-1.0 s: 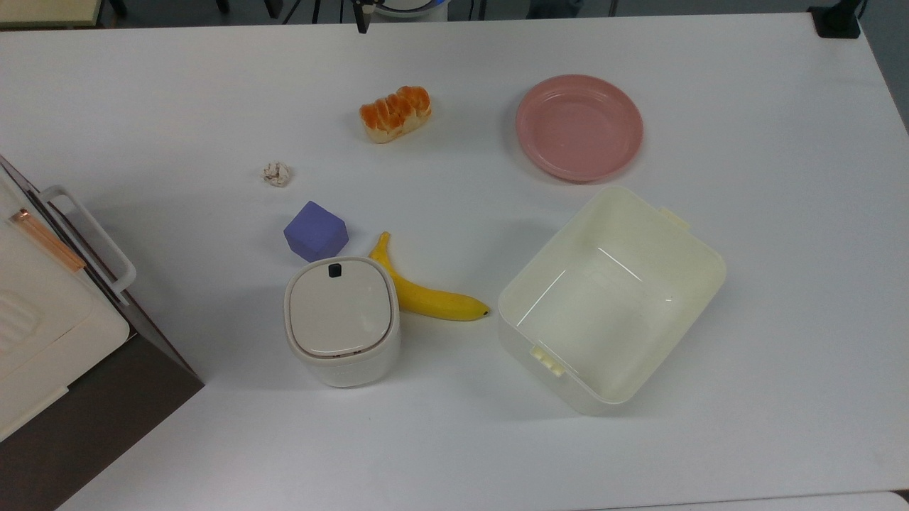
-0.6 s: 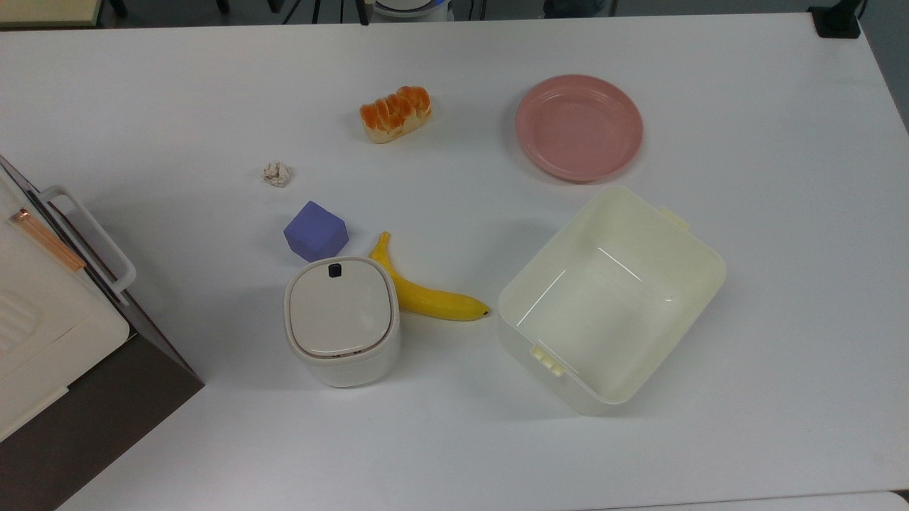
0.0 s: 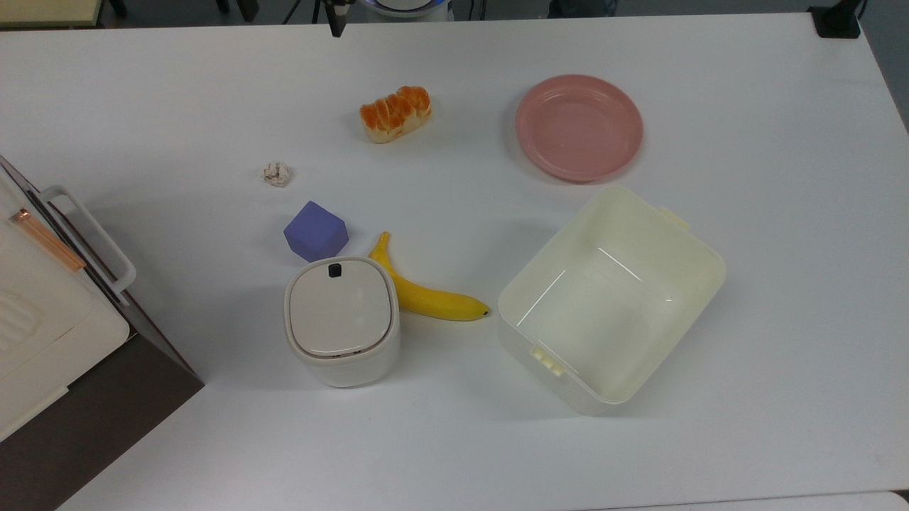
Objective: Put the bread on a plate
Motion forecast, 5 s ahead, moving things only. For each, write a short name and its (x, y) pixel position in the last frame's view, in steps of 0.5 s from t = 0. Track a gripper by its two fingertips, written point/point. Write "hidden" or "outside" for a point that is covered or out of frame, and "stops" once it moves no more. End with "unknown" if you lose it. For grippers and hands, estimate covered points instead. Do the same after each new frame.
gripper: (255, 15)/(333, 27) (278, 25)/(356, 36) outside (273, 37)/(352, 49) (281, 82)/(356, 95) (298, 79)/(364, 100) (314, 95)/(367, 122) (361, 112)/(411, 140) (381, 123)/(429, 149) (355, 116)/(399, 144) (359, 107)/(396, 130)

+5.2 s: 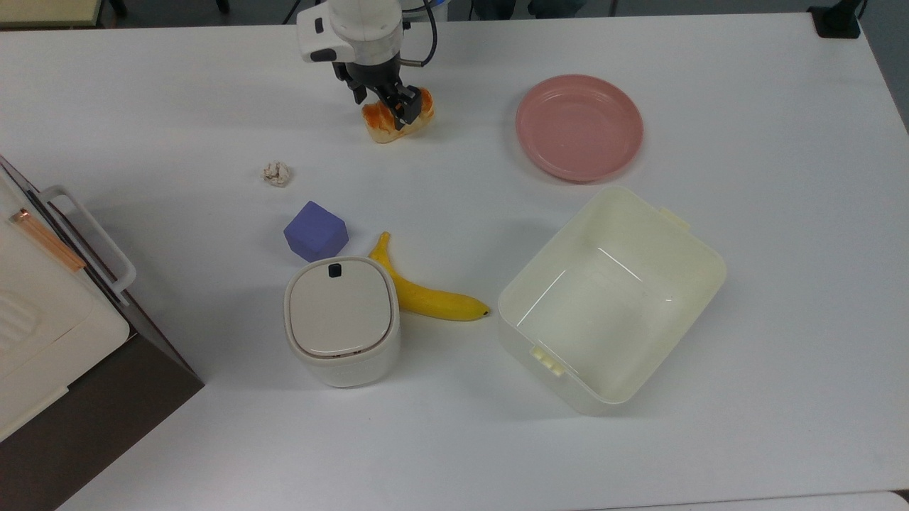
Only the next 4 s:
orange-topped bread loaf: (399, 115) (399, 120) (424, 121) (558, 95) (578, 141) stops
gripper: (363, 108)/(400, 131) (382, 125)/(391, 131) (402, 125)/(410, 129) (548, 97)/(554, 98) (578, 135)/(615, 144) (498, 122)/(558, 138) (340, 54)/(413, 56) (298, 31)/(374, 30) (276, 25)/(351, 23)

